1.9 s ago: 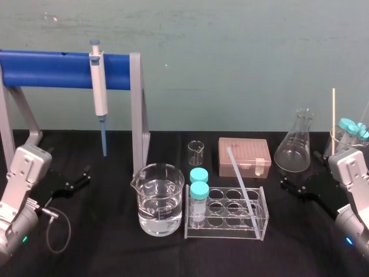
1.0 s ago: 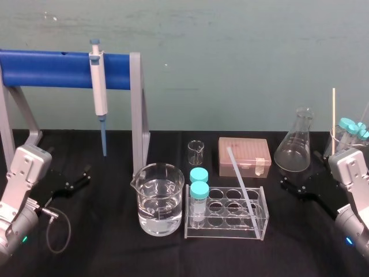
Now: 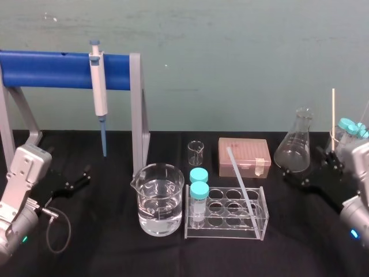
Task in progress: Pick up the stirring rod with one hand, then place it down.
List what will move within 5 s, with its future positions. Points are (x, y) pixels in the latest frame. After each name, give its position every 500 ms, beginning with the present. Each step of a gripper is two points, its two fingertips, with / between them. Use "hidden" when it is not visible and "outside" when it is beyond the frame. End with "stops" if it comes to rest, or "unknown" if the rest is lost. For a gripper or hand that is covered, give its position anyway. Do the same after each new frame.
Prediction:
translucent white stirring rod: (244, 193) (242, 192) (242, 192) (242, 192) (242, 192) (242, 192) (244, 189) (246, 186) (251, 160) (257, 143) (260, 141)
robot's right gripper: (281, 163)/(313, 149) (258, 159)/(281, 144) (230, 179)/(248, 158) (220, 179)/(238, 159) (219, 179)/(238, 159) (223, 174)/(234, 162) (229, 170)/(232, 167) (232, 162)/(233, 161) (242, 131)/(244, 129) (255, 118)/(257, 116) (258, 119)/(260, 117)

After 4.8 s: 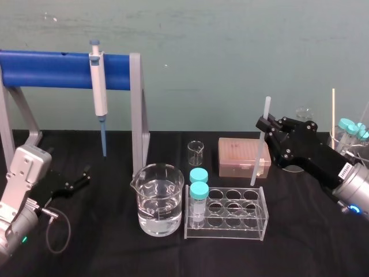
translucent white stirring rod: (261, 141) (260, 141) (259, 142) (259, 142) (259, 142) (259, 142) (257, 144) (255, 148) (253, 160) (250, 171) (248, 181)
robot's right gripper: (258, 119)/(260, 116) (257, 120)/(259, 118) (256, 119)/(258, 117) (255, 120)/(257, 117) (255, 120)/(257, 118) (255, 120)/(257, 118) (255, 120)/(257, 118) (253, 128)/(255, 126) (252, 144)/(254, 142) (248, 149)/(250, 147) (243, 160)/(245, 158)

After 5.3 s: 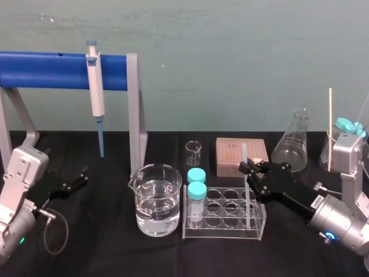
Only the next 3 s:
translucent white stirring rod: (246, 185) (244, 186) (243, 189) (242, 192) stops
robot's right gripper: (241, 164)/(243, 162) (239, 164)/(245, 159) (232, 168)/(249, 153) (272, 142)/(303, 131) (296, 159)/(328, 154) stops

